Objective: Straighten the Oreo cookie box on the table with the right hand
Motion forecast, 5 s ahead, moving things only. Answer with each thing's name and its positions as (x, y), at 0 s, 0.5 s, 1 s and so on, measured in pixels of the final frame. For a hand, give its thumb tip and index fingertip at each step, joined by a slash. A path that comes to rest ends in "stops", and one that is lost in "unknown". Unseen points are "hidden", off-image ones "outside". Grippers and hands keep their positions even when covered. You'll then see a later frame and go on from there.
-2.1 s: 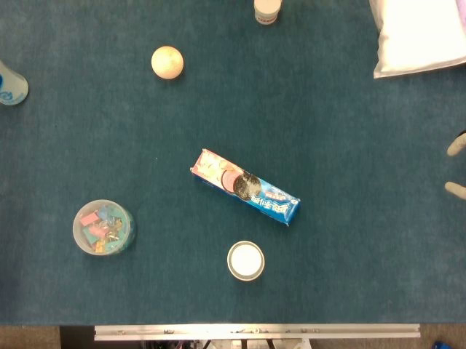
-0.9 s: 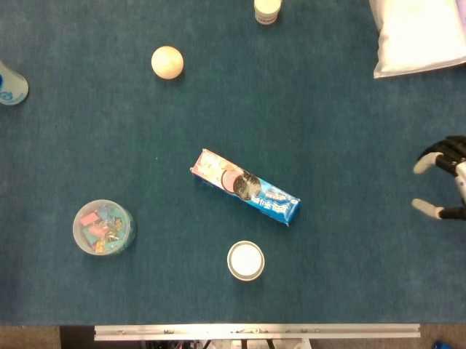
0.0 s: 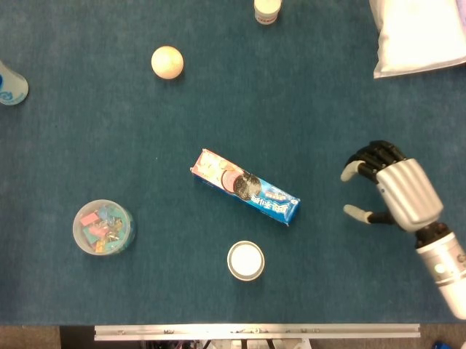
five-fingered robot hand: (345, 208)/(342, 179) (320, 233)/(315, 203) (311, 239)/(303, 214) (304, 244)/(295, 223) (301, 246)/(291, 230) (300, 248)/(291, 234) (306, 244)/(297, 230) (317, 233)/(307, 220) (321, 225)/(312, 212) (295, 249)/(285, 237) (294, 257)/(283, 246)

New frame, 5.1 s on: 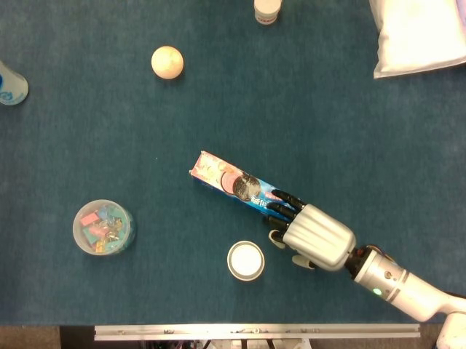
blue and pink Oreo cookie box: (245, 188) (247, 181) (250, 174) stops
five-fingered robot hand: (293, 258)/(283, 247) (305, 249)/(293, 238) (322, 231)/(312, 218) (321, 214)/(314, 200) (310, 199)/(308, 183) (306, 191)/(296, 153) (300, 189)/(290, 143) (297, 190)/(292, 151) (297, 191)/(293, 152) (298, 193)/(295, 157) (297, 194)/(291, 147)

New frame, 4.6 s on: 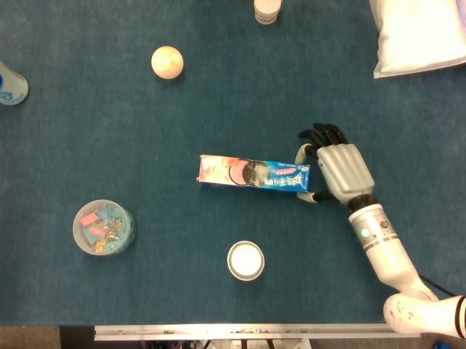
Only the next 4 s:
five-fingered robot hand: (298, 194)/(297, 163) (297, 194)/(289, 141) (295, 199)/(287, 142) (293, 197)/(289, 161) (291, 199)/(290, 168) (293, 203)/(288, 152) (299, 207)/(290, 141) (349, 217)/(326, 156) (414, 219)/(394, 169)

